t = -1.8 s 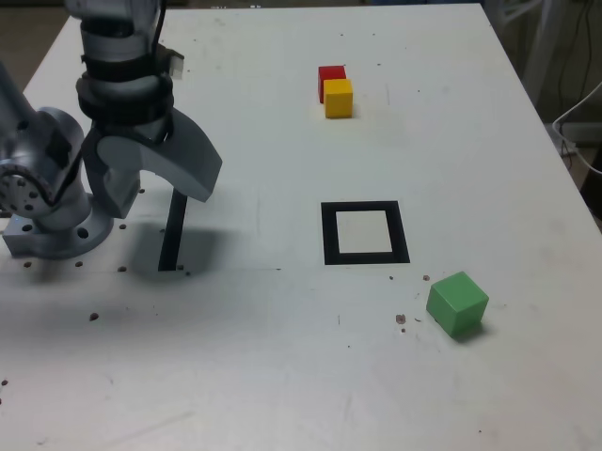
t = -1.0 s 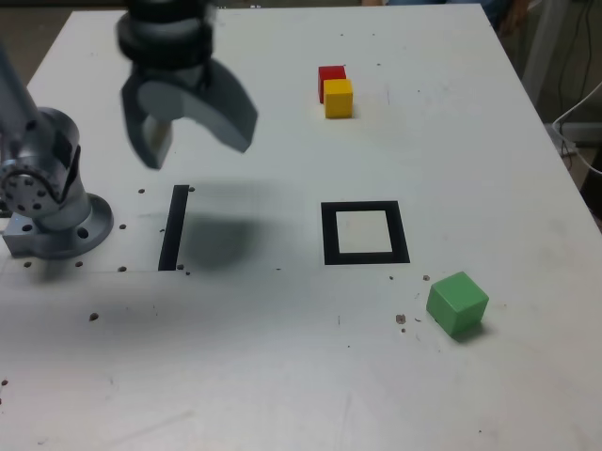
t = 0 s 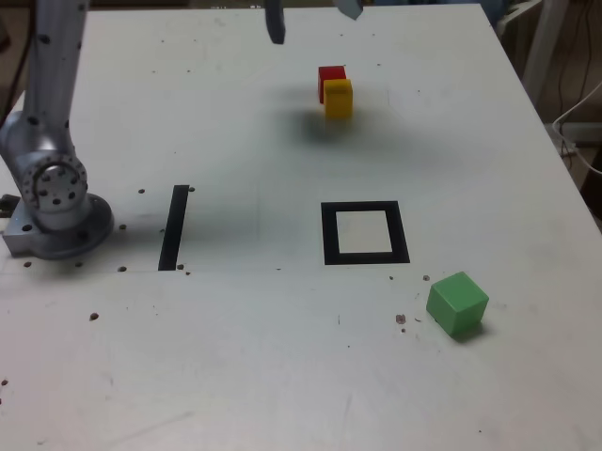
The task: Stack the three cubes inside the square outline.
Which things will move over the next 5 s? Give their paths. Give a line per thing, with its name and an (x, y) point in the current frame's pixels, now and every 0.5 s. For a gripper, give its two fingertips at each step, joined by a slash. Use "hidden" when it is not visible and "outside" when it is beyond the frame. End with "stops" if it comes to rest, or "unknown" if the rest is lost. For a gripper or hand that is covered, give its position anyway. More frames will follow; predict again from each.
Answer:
red cube: (332, 85) (332, 85) (332, 85) (332, 85) (330, 85) (331, 85) (336, 55) (331, 36) (323, 98) (338, 189) (352, 208)
gripper: (352, 40)/(284, 34) (355, 69)/(295, 61) (358, 85)/(302, 78) (355, 89)/(308, 83) (345, 89)/(314, 86) (339, 89)/(318, 88) (345, 65)/(324, 65) (350, 23)/(326, 24) (336, 100)/(309, 97) (354, 190)/(326, 187) (374, 214)/(347, 211)

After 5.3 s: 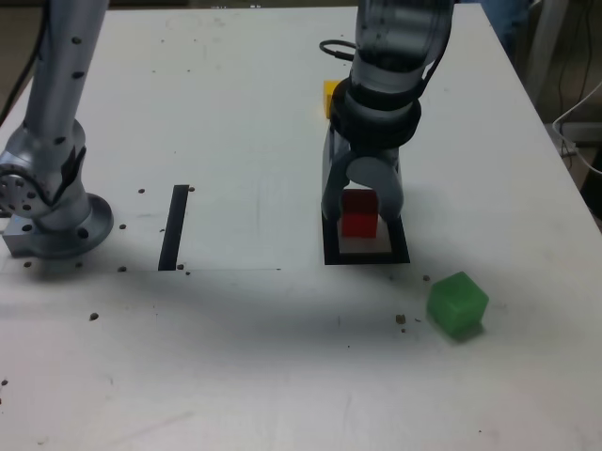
yellow cube: (339, 100) (339, 100) hidden (339, 100) (339, 100) (339, 100) (340, 100) (342, 100) (344, 100) (342, 110) (340, 121)
gripper: (372, 213)/(345, 210) (401, 216)/(348, 210) (418, 214)/(340, 205) (412, 165)/(330, 158) (391, 77)/(320, 80) (366, 82)/(307, 80) (373, 98)/(316, 95) (363, 105)/(325, 104) (349, 109)/(331, 109) (340, 96)/(329, 96) (329, 96)/(316, 95)

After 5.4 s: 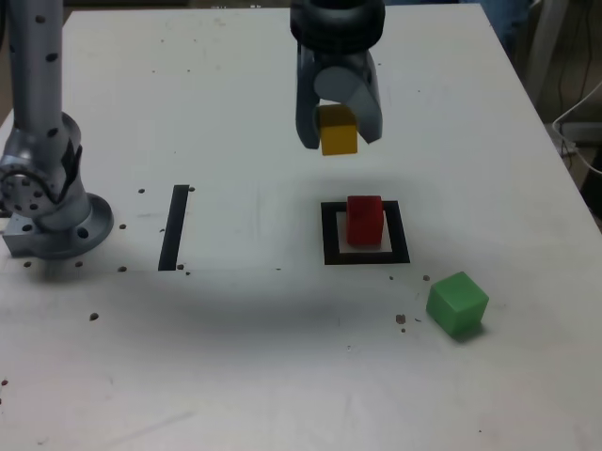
yellow cube: (338, 130) (347, 149) (357, 168) (365, 184) (366, 188) stops
gripper: (339, 137)/(325, 136) (347, 159)/(333, 159) (354, 183)/(339, 183) (371, 187)/(351, 187) (380, 196)/(355, 196) (403, 200)/(351, 198) (425, 188)/(341, 185) (400, 169)/(316, 166) (408, 152)/(319, 151) (437, 177)/(339, 188) (488, 239)/(392, 261)

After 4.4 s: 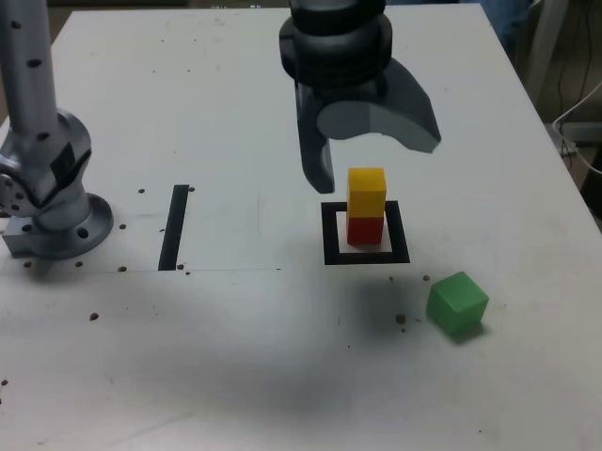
green cube: (457, 304) (457, 304) (457, 304) (461, 302) (461, 299) (453, 299) (451, 300) (456, 300) (464, 301) (471, 302) (467, 298)
gripper: (428, 165)/(332, 174) (477, 230)/(380, 250) (503, 282)/(418, 305) (503, 291)/(439, 309) (473, 309)/(438, 318) (441, 276)/(424, 280) (503, 232)/(413, 259) (503, 240)/(418, 268) (537, 256)/(453, 286) (527, 255)/(443, 285) (511, 202)/(422, 235)

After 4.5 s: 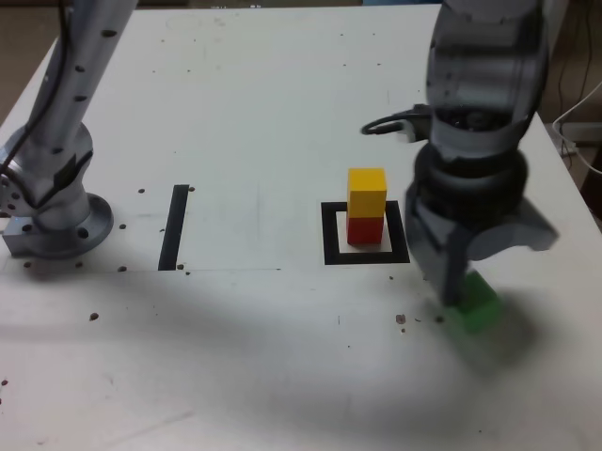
green cube: (471, 302) (467, 298) (462, 293) (458, 289) (456, 285) (454, 281) (446, 265) (411, 199) (377, 133) (365, 138) (368, 151)
gripper: (527, 255)/(443, 285) (511, 202)/(422, 235) (501, 259)/(418, 286) (496, 285)/(435, 305) (464, 300)/(433, 309) (463, 293)/(437, 301) (454, 276)/(438, 282) (409, 199)/(389, 200) (382, 143)/(363, 143) (365, 152)/(348, 151) (366, 166)/(348, 165)

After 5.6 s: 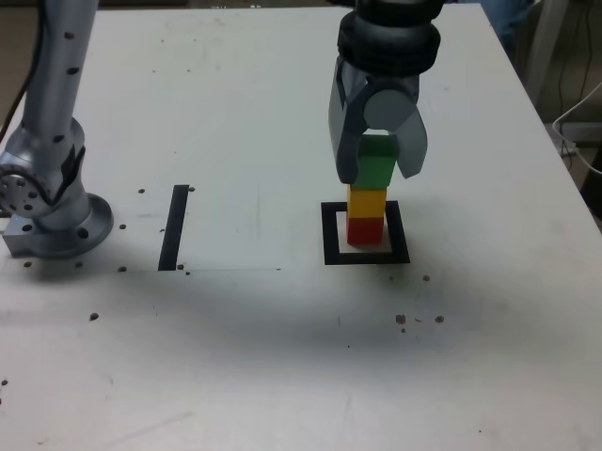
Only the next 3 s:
gripper: (377, 173)/(360, 173) (390, 172)/(348, 171) (400, 171)/(356, 172) (403, 170)/(351, 172) (429, 166)/(346, 169) (415, 132)/(325, 139) (335, 132)/(243, 138)

